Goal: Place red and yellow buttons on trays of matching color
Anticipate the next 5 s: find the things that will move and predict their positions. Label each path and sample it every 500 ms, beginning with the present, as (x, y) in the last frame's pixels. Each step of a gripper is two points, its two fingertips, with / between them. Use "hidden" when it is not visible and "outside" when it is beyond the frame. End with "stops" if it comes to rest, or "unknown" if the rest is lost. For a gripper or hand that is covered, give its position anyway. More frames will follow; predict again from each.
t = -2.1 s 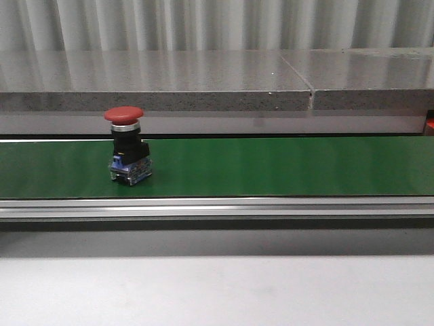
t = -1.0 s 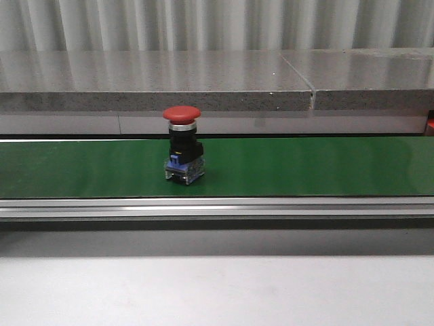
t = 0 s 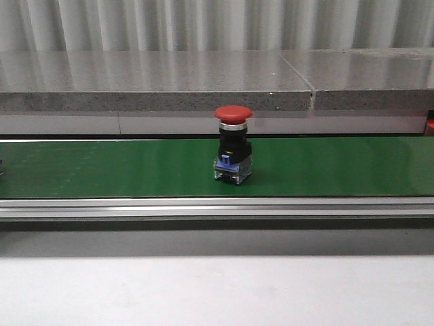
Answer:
red mushroom push button: (233, 144) (259, 144) (284, 144) (309, 143) (335, 143) (359, 143) (401, 98) hidden hidden hidden hidden
yellow mushroom push button: (1, 167) (15, 160) (30, 153) (45, 145) (69, 145) (93, 145) (118, 144) (143, 144) (168, 143) (193, 143) (218, 143)
black two-finger gripper: outside outside outside (420, 24)/(433, 24) (354, 88)/(413, 85) (348, 125)/(391, 119) (389, 82)/(423, 78) outside outside outside outside

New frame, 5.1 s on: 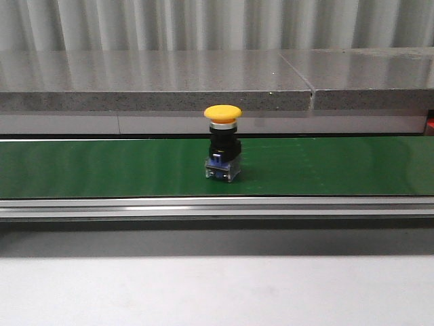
yellow mushroom push button: (223, 143) (247, 143) (273, 143) (298, 142) (324, 142) (352, 142) (378, 142) hidden hidden hidden hidden

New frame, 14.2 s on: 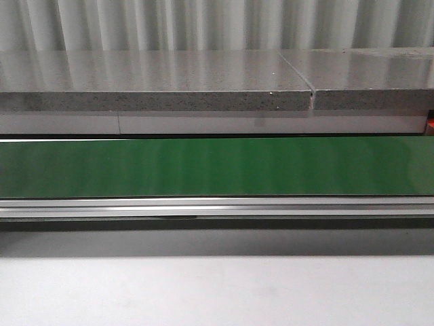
yellow mushroom push button: hidden hidden hidden hidden (3, 143) (19, 142) (46, 142) (75, 141) (101, 141) (127, 141) (153, 141)

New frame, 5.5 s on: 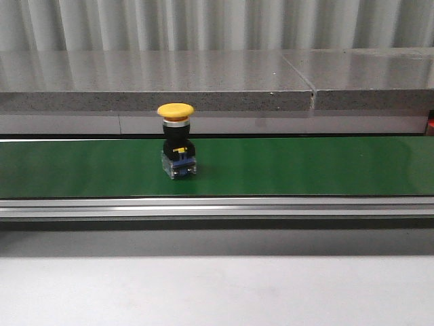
yellow mushroom push button: (178, 141) (202, 141) (226, 140) (252, 140) (279, 140) (306, 140) (332, 139) (358, 139) (382, 135) (384, 118) hidden
red mushroom push button: hidden hidden (2, 155) (11, 150) (24, 143) (49, 142) (74, 141) (99, 141) (126, 141) (150, 141) (174, 140)
black two-finger gripper: outside outside outside outside outside outside (387, 42)/(433, 39) (357, 91)/(415, 88) (364, 119)/(413, 115) (370, 107)/(404, 105) outside

